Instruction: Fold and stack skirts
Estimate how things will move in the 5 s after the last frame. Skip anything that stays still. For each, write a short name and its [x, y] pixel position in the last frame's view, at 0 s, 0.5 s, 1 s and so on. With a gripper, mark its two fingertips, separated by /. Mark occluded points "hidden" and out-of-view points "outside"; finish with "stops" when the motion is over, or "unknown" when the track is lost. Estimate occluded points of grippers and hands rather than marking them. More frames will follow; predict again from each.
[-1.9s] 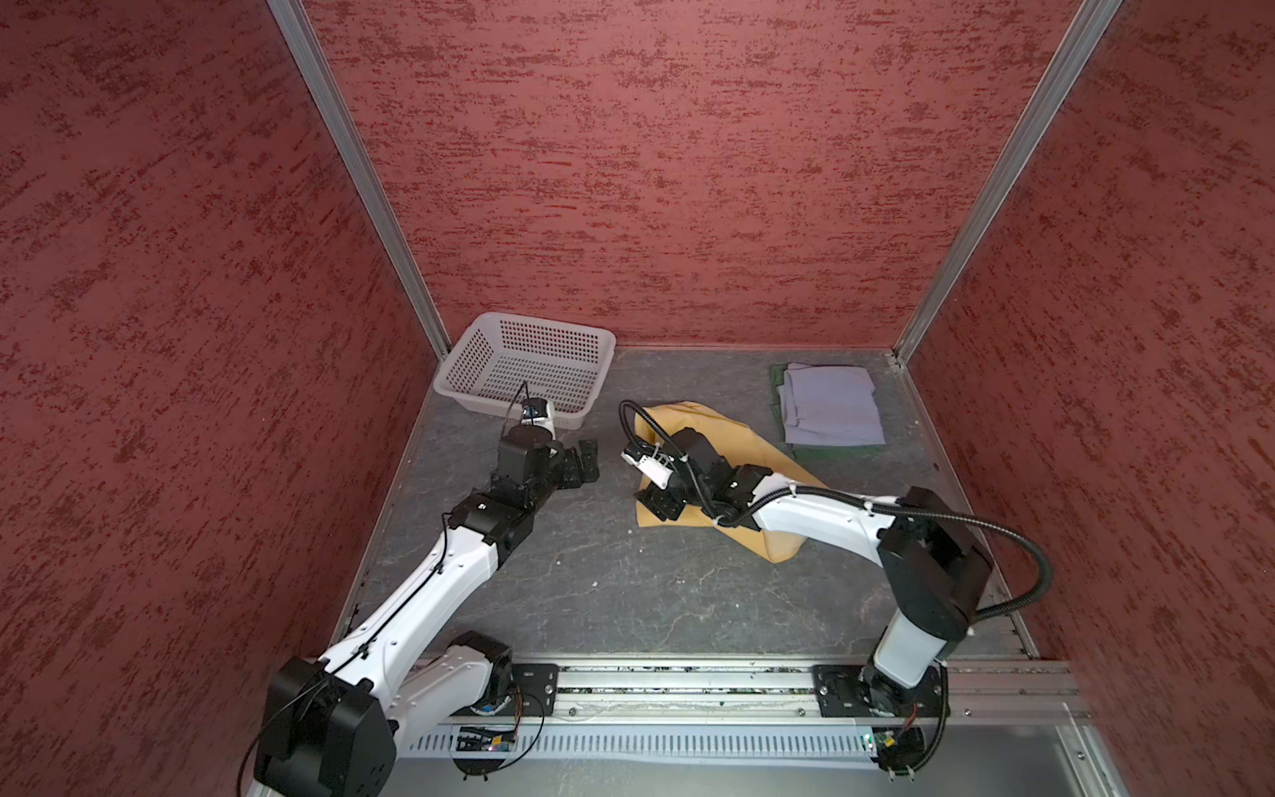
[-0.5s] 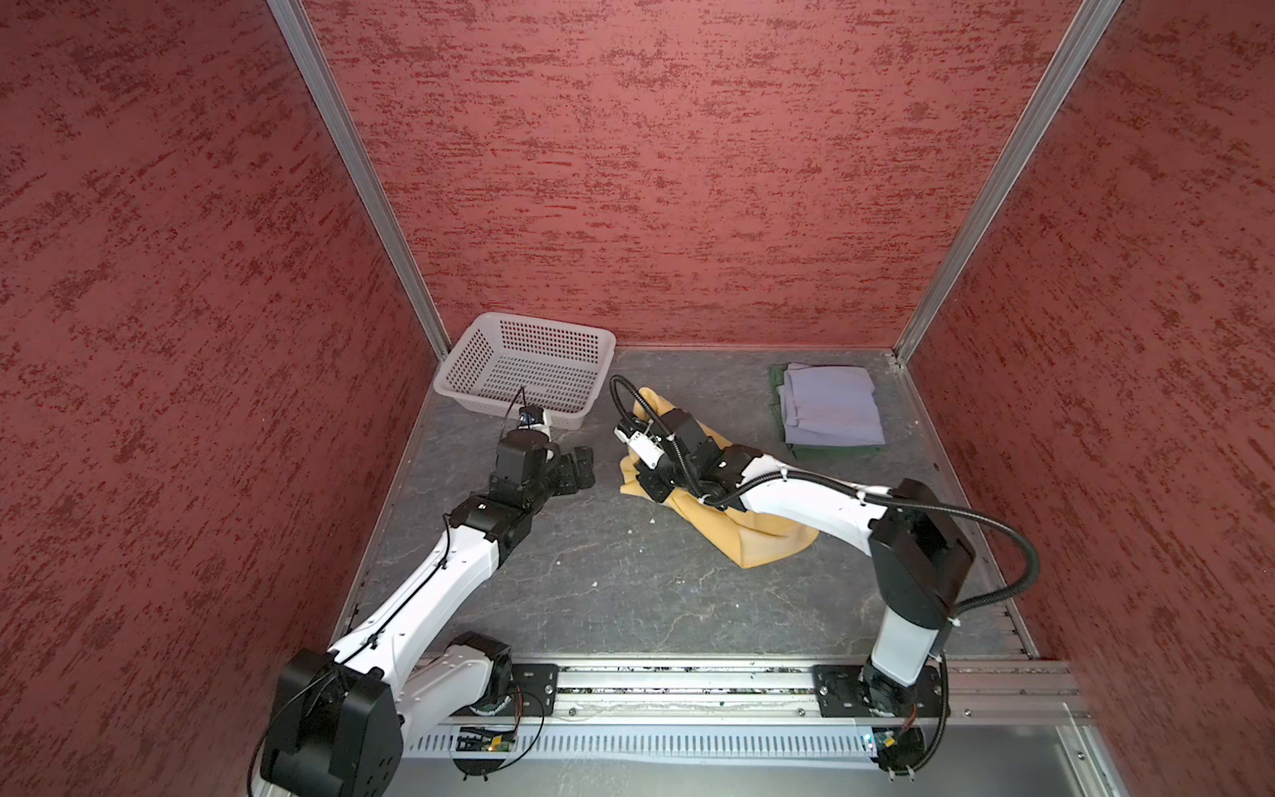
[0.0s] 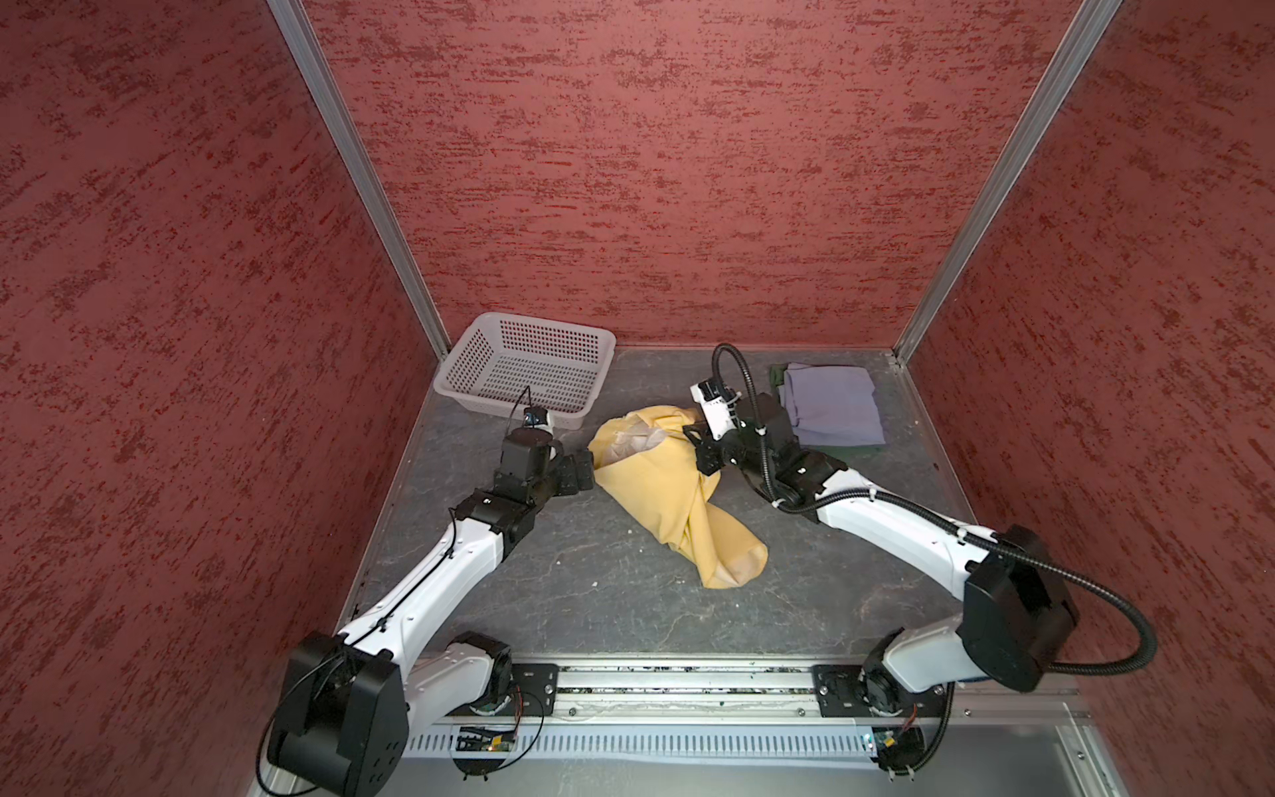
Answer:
yellow skirt: [673, 490] [705, 516] [707, 516] [707, 516] [707, 516] [686, 470] [670, 443] [674, 462] stops
robot's left gripper: [543, 461]/[591, 456] [576, 455]/[622, 456] [600, 459]/[644, 461] [624, 468]/[656, 468] [646, 469]/[647, 469] [655, 412]/[656, 412] [700, 387]/[701, 387] [713, 441]/[717, 446] [686, 447]/[707, 469] [623, 427]/[650, 441] [614, 431]/[642, 443]
robot's right gripper: [685, 429]/[686, 428] [733, 468]/[743, 465] [740, 458]/[759, 452] [739, 459]/[761, 452] [740, 459]/[761, 452] [740, 429]/[767, 419] [737, 390]/[762, 374] [728, 438]/[745, 416] [733, 443]/[750, 422] [734, 501]/[744, 477] [741, 456]/[756, 443]

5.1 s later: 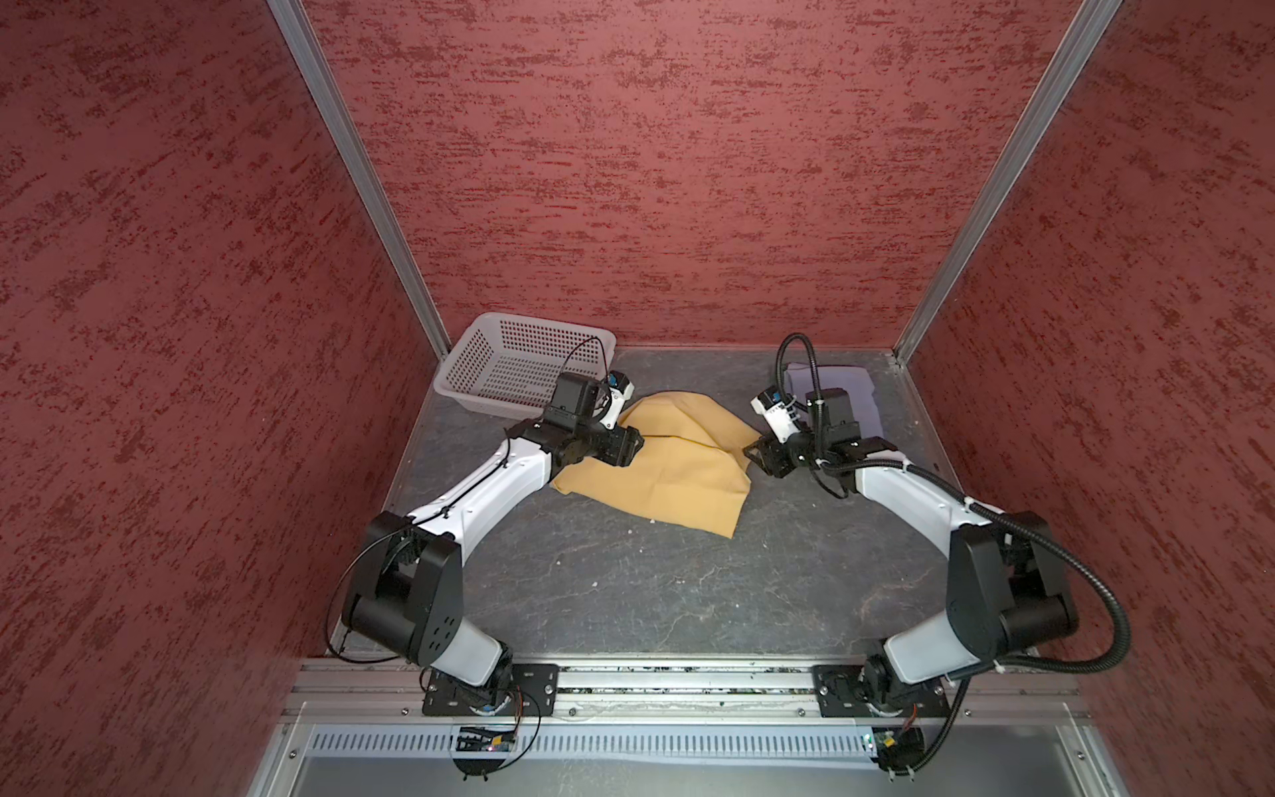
yellow skirt: [669, 464] [669, 464] [673, 466] [685, 473] [697, 479] [699, 482] [699, 485] [695, 448] [698, 448] [704, 468] [707, 478]
robot's left gripper: [615, 432]/[642, 443] [619, 436]/[647, 448] [619, 437]/[647, 449] [621, 425]/[648, 441] [652, 409]/[679, 450] [693, 407]/[704, 452] [703, 439]/[703, 440] [679, 372]/[679, 373] [681, 366]/[681, 367] [671, 421]/[674, 429] [658, 428]/[673, 453]
robot's right gripper: [744, 452]/[759, 441] [731, 471]/[745, 464] [732, 475]/[732, 474] [767, 416]/[767, 415] [761, 461]/[761, 459] [761, 468]/[761, 466] [765, 464]/[765, 462] [775, 406]/[776, 405] [782, 384]/[783, 383] [789, 424]/[790, 423] [797, 428]/[798, 427]

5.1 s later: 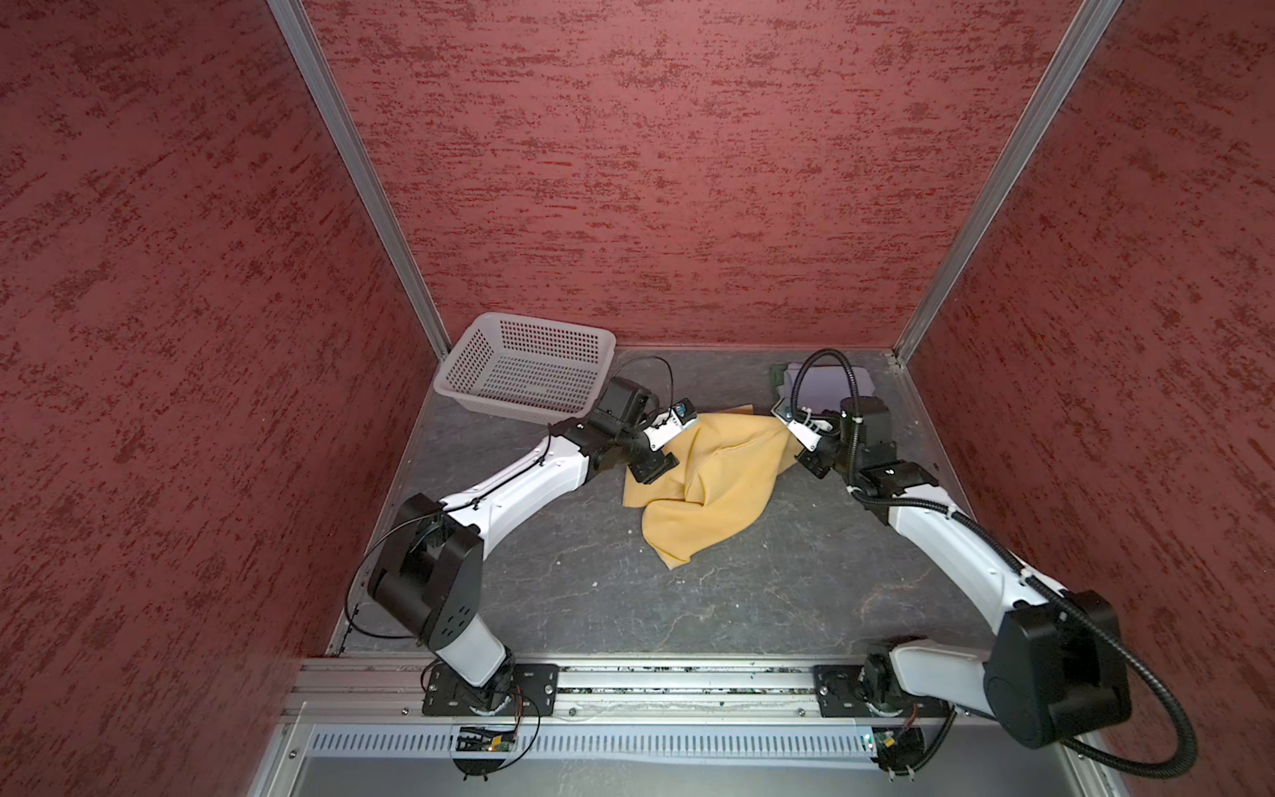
yellow skirt: [707, 478] [711, 478] [714, 478] [717, 458] [718, 433] [707, 421] [689, 387] [711, 355] [693, 452] [688, 466] [692, 479]
robot's left gripper: [661, 438]/[676, 464] [676, 465]/[693, 488] [691, 480]/[694, 483] [680, 416]/[681, 417] [668, 347]/[668, 347] [641, 352]/[642, 352] [651, 290]/[651, 290] [645, 301]/[645, 302] [638, 454]/[638, 455] [644, 517]/[645, 517] [655, 548]/[655, 548]
robot's right gripper: [797, 428]/[798, 427] [796, 427]/[796, 426] [794, 424]/[795, 423] [799, 412]/[800, 411] [824, 346]/[825, 345] [809, 354]/[811, 353] [798, 338]/[800, 337] [795, 339]/[796, 339] [773, 444]/[774, 444] [764, 486]/[770, 482] [765, 470]/[779, 458]

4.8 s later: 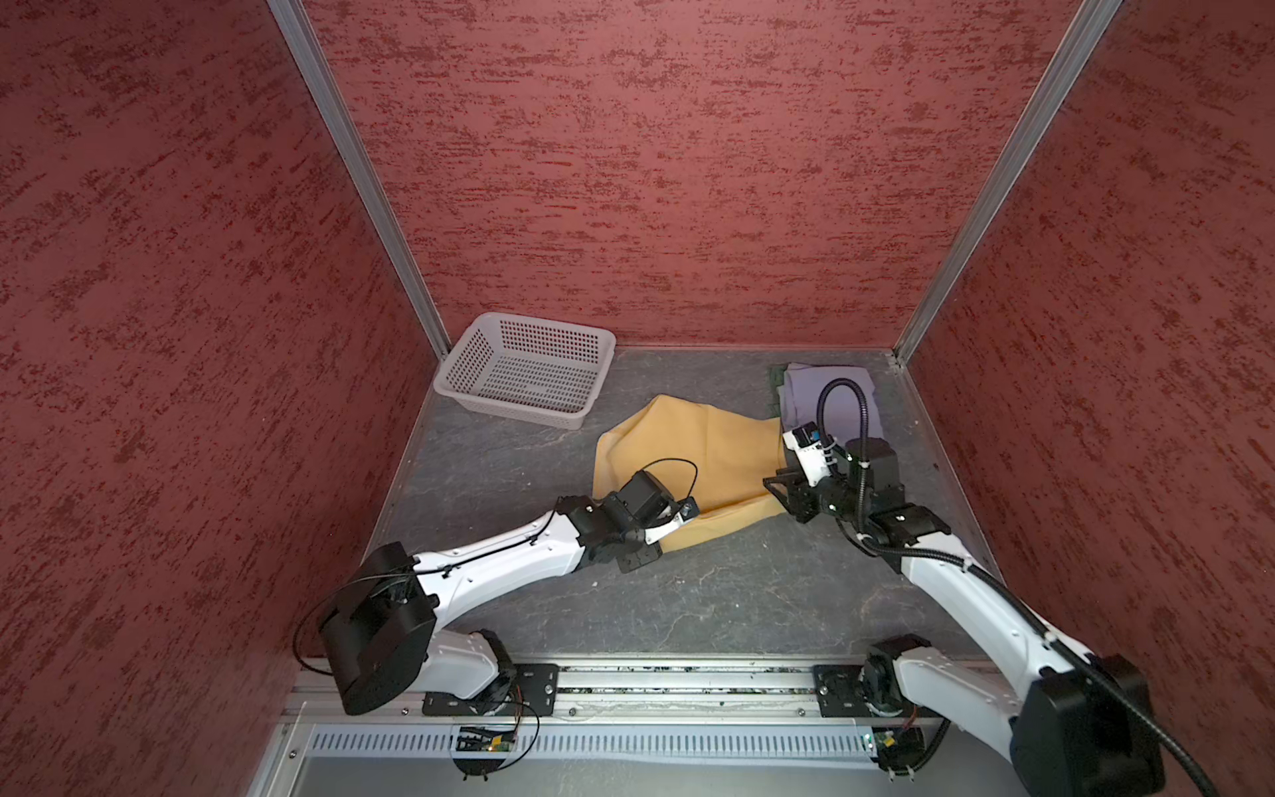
yellow skirt: [689, 468] [695, 494] stops
robot's left gripper: [646, 535]/[647, 536] [652, 533]/[667, 576] [571, 468]/[614, 481] [584, 463]/[620, 465] [589, 430]/[625, 429] [584, 414]/[619, 412] [585, 414]/[620, 413] [594, 427]/[628, 429] [605, 458]/[634, 477] [614, 513]/[625, 550] [621, 530]/[623, 566]
robot's right gripper: [763, 482]/[775, 474] [755, 452]/[769, 444] [739, 450]/[749, 448] [716, 454]/[727, 452] [652, 476]/[673, 464] [632, 493]/[653, 480] [652, 485]/[652, 485] [692, 463]/[696, 463] [725, 463]/[738, 451] [757, 494]/[763, 473] [766, 507]/[770, 484]

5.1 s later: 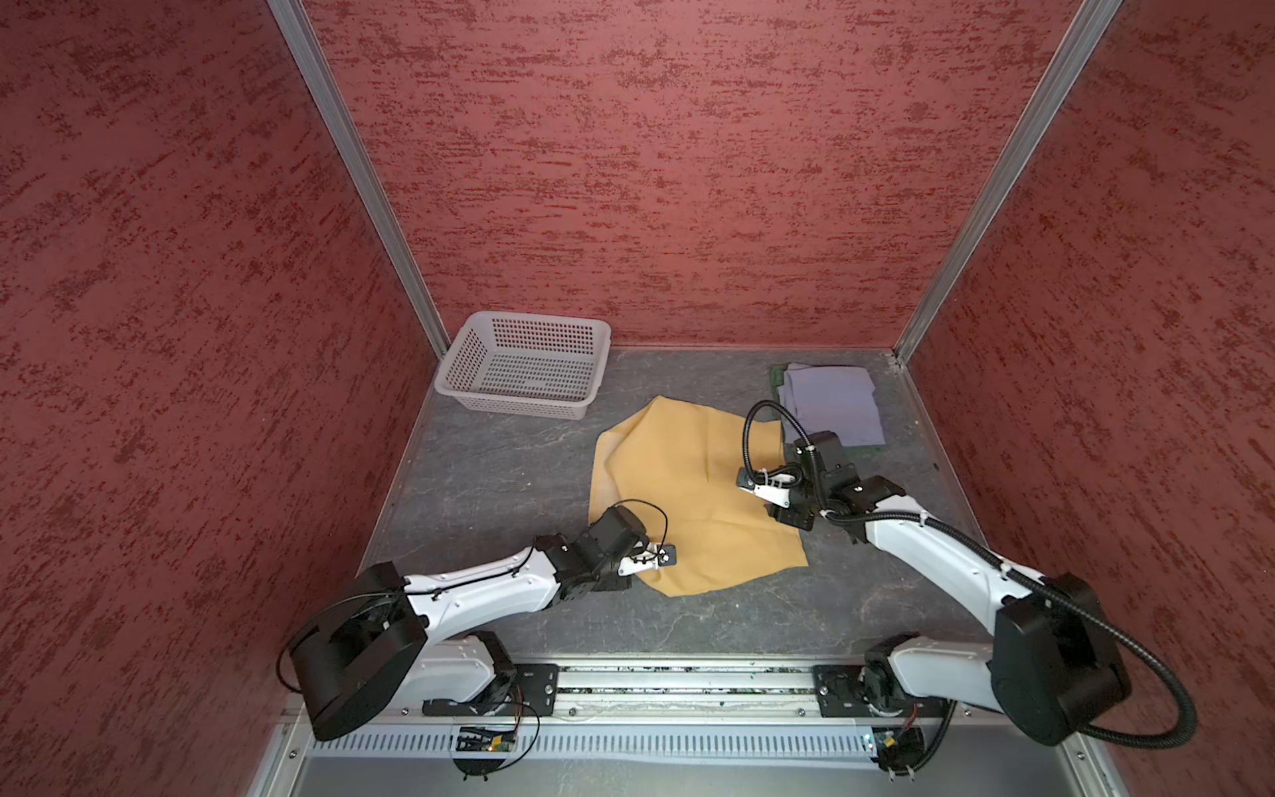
yellow skirt: [695, 498] [695, 498] [690, 497] [684, 496] [682, 496] [681, 495] [692, 494] [701, 491] [691, 485] [691, 468] [691, 460]
robot's left gripper: [622, 532]/[623, 567] [626, 539]/[627, 558] [616, 544]/[616, 546] [608, 541]/[608, 542] [606, 539]/[606, 540] [605, 533]/[605, 535] [602, 516]/[602, 518] [600, 477]/[600, 478] [609, 453]/[609, 454] [620, 431]/[621, 432] [616, 411]/[637, 434]
robot's right gripper: [767, 506]/[772, 483] [770, 517]/[774, 494] [783, 536]/[783, 512] [776, 580]/[770, 556] [774, 590]/[768, 568] [769, 574]/[769, 573] [788, 582]/[787, 581] [782, 547]/[781, 546] [778, 480]/[778, 479] [781, 457]/[781, 456] [776, 444]/[781, 436]

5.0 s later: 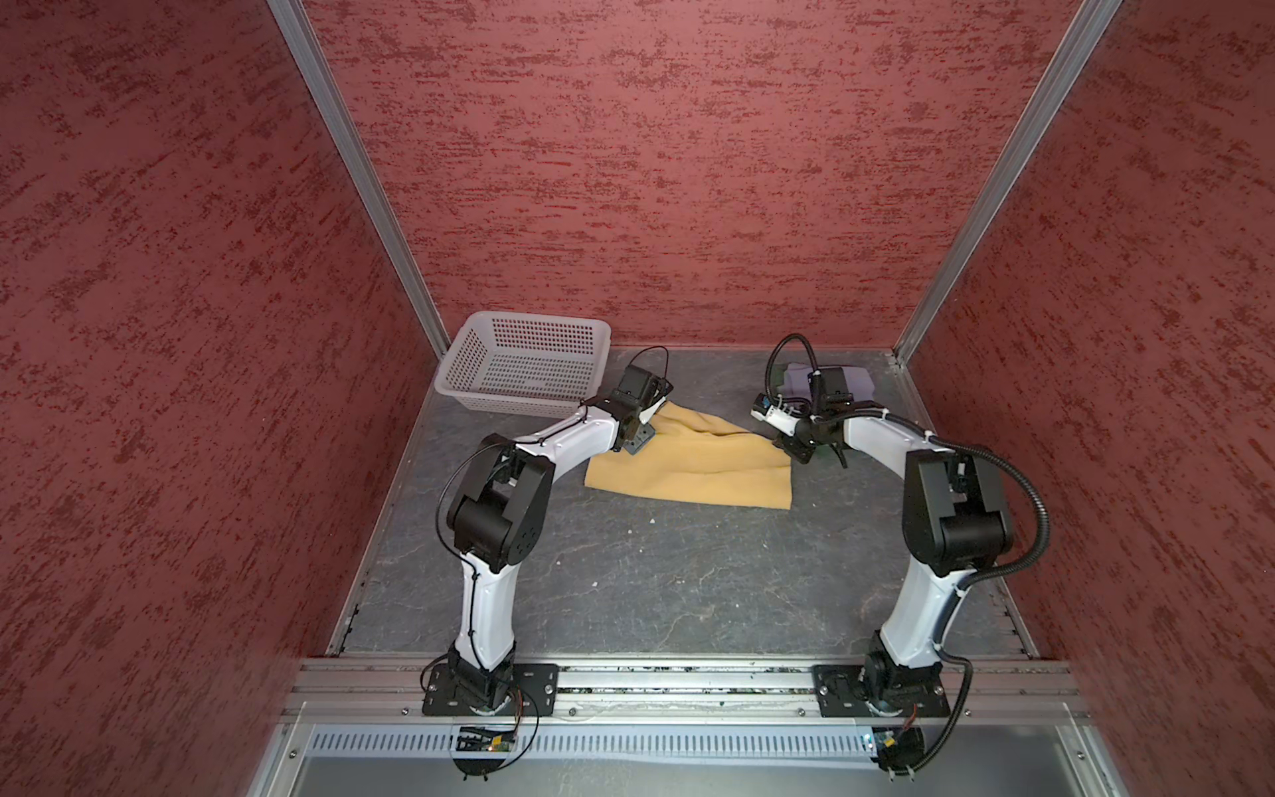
robot's left gripper: [616, 411]/[637, 434] [606, 383]/[641, 410] [665, 424]/[684, 466] [738, 487]/[734, 524] [755, 497]/[752, 516] [755, 489]/[754, 503] [754, 489]/[751, 506] [748, 497]/[748, 499] [754, 491]/[753, 494] [755, 499]/[755, 502] [752, 496]/[752, 522]
robot's right gripper: [776, 444]/[781, 436] [774, 439]/[802, 408] [794, 400]/[840, 394] [798, 410]/[842, 420] [805, 423]/[838, 435] [805, 422]/[835, 436] [803, 424]/[833, 438] [795, 440]/[822, 457] [784, 471]/[810, 494] [777, 482]/[792, 502] [784, 492]/[784, 493]

